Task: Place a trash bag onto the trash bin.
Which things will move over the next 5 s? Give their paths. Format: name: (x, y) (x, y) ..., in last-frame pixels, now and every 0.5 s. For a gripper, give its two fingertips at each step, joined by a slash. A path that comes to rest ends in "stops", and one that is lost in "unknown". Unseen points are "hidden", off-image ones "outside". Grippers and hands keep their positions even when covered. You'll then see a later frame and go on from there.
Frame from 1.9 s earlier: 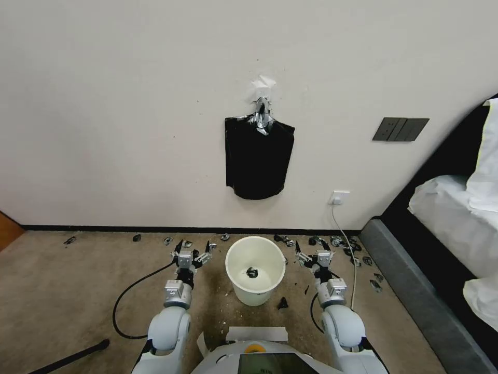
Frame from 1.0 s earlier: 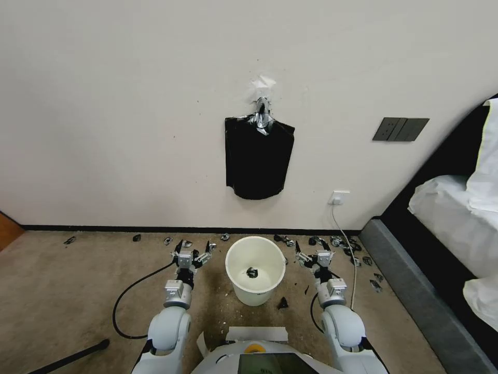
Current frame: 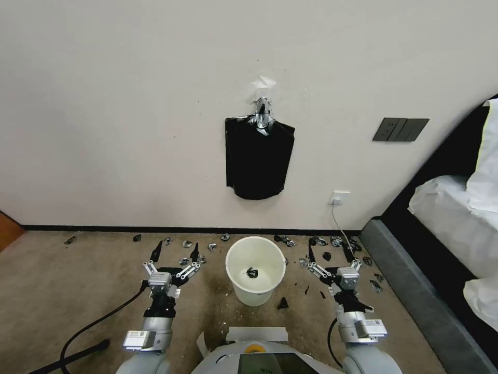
robot's left gripper: (163, 243)/(197, 245) (169, 248)/(200, 250) (159, 248)/(192, 248) (148, 246)/(183, 246) (146, 246)/(181, 246) (146, 246)/(181, 246) (144, 246)/(180, 247) (143, 248)/(179, 248) (144, 249)/(180, 249) (150, 247)/(185, 248) (158, 246)/(192, 247)
robot's right gripper: (341, 243)/(309, 245) (307, 206)/(286, 205) (266, 143)/(258, 125) (261, 127)/(254, 107) (264, 127)/(257, 107) (264, 123)/(258, 102) (260, 113)/(258, 100) (264, 108)/(264, 108) (260, 119)/(260, 119) (248, 150)/(248, 150) (245, 183)/(245, 183)

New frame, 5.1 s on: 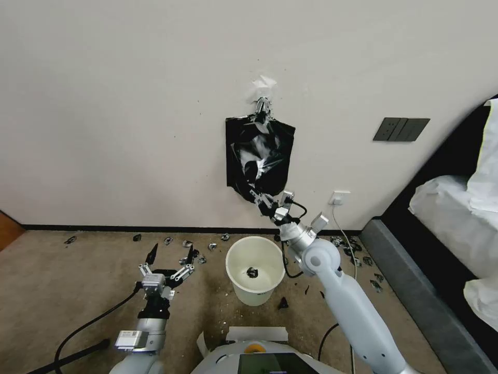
robot's left gripper: (159, 245)/(193, 246) (167, 231)/(200, 237) (183, 189)/(214, 204) (200, 164)/(227, 183) (225, 145)/(251, 168) (249, 149)/(267, 175) (246, 160)/(253, 170) (234, 154)/(234, 154) (227, 139)/(227, 139) stops
robot's right gripper: (245, 186)/(245, 186) (246, 201)/(246, 201) (243, 217)/(243, 217) (230, 222)/(230, 222) (239, 205)/(239, 205) (244, 198)/(243, 198) (245, 196)/(245, 196) (248, 193)/(248, 193) (266, 196)/(260, 199) (281, 170)/(260, 183) (272, 150)/(246, 169)

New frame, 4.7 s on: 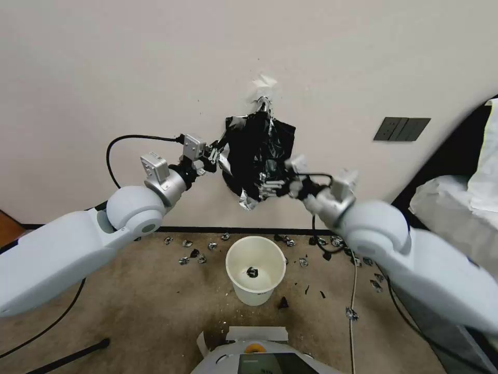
black trash bag: (256, 157) (254, 156) (253, 156) (253, 156) (252, 159) (252, 182) (254, 209) (257, 222) (259, 236) (258, 252) (258, 262)
robot's left gripper: (226, 140)/(226, 140) (232, 138)/(232, 138) (236, 134)/(236, 134) (233, 136)/(233, 136) (222, 145)/(222, 145) (224, 168)/(224, 168) (229, 185)/(229, 185) (239, 193)/(239, 193) (246, 198)/(246, 198) (234, 244)/(234, 244) (227, 273)/(227, 273)
robot's right gripper: (274, 156)/(248, 174) (267, 151)/(244, 172) (272, 158)/(256, 177) (274, 164)/(268, 170) (268, 158)/(268, 158) (273, 181)/(273, 181) (271, 204)/(271, 204) (278, 218)/(278, 218) (285, 219)/(285, 219) (284, 255)/(284, 255) (286, 271)/(286, 271)

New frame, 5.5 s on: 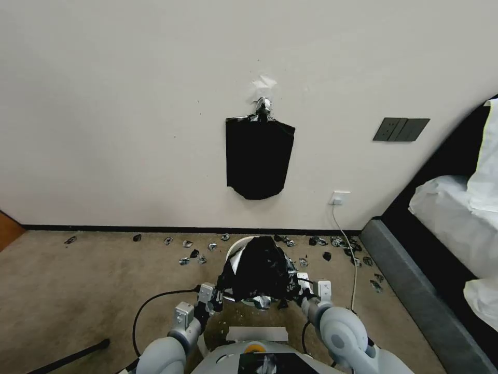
robot's left gripper: (225, 283)/(225, 283) (225, 281)/(225, 281) (217, 275)/(217, 275) (211, 278)/(222, 280) (205, 281)/(228, 287) (199, 267)/(224, 278) (180, 248)/(210, 255) (178, 252)/(208, 260) (178, 252)/(208, 258) (175, 250)/(204, 256) (175, 250)/(205, 254)
robot's right gripper: (284, 282)/(283, 282) (280, 284)/(280, 284) (286, 280)/(286, 280) (295, 283)/(284, 283) (303, 289)/(280, 290) (309, 285)/(283, 292) (290, 241)/(270, 254) (273, 234)/(260, 246) (263, 240)/(254, 249) (260, 245)/(258, 247) (267, 238)/(266, 238)

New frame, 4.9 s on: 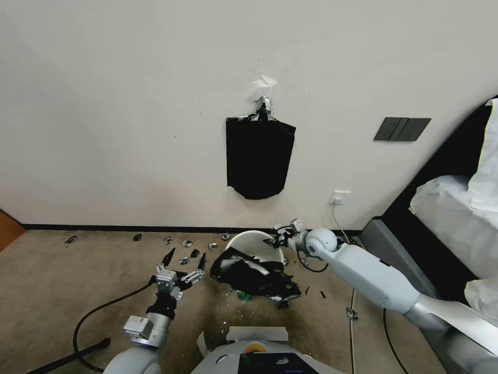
black trash bag: (253, 274) (259, 264) (261, 265) (259, 276) stops
white trash bin: (253, 264) (264, 252) (272, 254) (269, 265) (267, 269) stops
robot's left gripper: (175, 250)/(205, 254) (179, 248)/(208, 252) (179, 246)/(207, 250) (177, 245)/(206, 249) (179, 247)/(207, 251) (181, 248)/(209, 252) (188, 255)/(216, 258) (194, 256)/(221, 259) (200, 257)/(227, 260) (221, 253)/(245, 256) (230, 261)/(252, 261)
robot's right gripper: (263, 240)/(263, 240) (283, 236)/(283, 236) (300, 247)/(299, 246) (293, 262)/(292, 262) (295, 266)/(290, 264) (296, 246)/(277, 246) (269, 245)/(247, 253) (269, 246)/(255, 252) (263, 252)/(261, 252) (267, 248)/(267, 248) (269, 249)/(268, 249)

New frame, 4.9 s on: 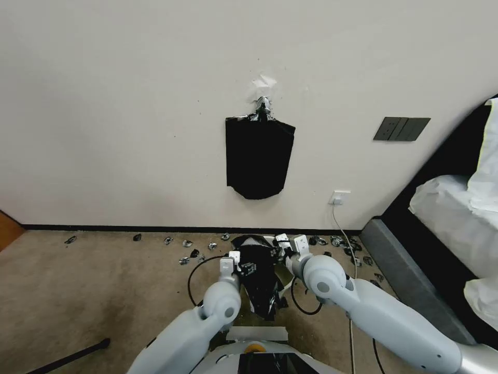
black trash bag: (259, 276) (259, 276) (259, 276) (268, 252) (271, 231) (266, 235) (258, 232) (254, 229) (255, 229) (259, 231) (261, 231)
white trash bin: (267, 269) (267, 269) (267, 269) (275, 263) (268, 249) (265, 248) (260, 242) (254, 238) (254, 238) (259, 242) (261, 243)
robot's left gripper: (229, 261)/(252, 261) (236, 264)/(249, 263) (243, 266)/(244, 266) (249, 255)/(249, 254) (238, 223)/(239, 223) (238, 225)/(239, 225) (231, 233)/(231, 233) (226, 233)/(227, 233) (224, 231)/(224, 231) (229, 232)/(230, 232) (233, 234)/(233, 234)
robot's right gripper: (268, 248)/(268, 248) (269, 250)/(269, 250) (270, 251)/(270, 251) (286, 221)/(285, 221) (304, 226)/(304, 226) (295, 233)/(294, 233) (304, 226)/(291, 228) (321, 223)/(295, 229) (305, 243)/(282, 263) (287, 243)/(268, 268) (281, 241)/(269, 260)

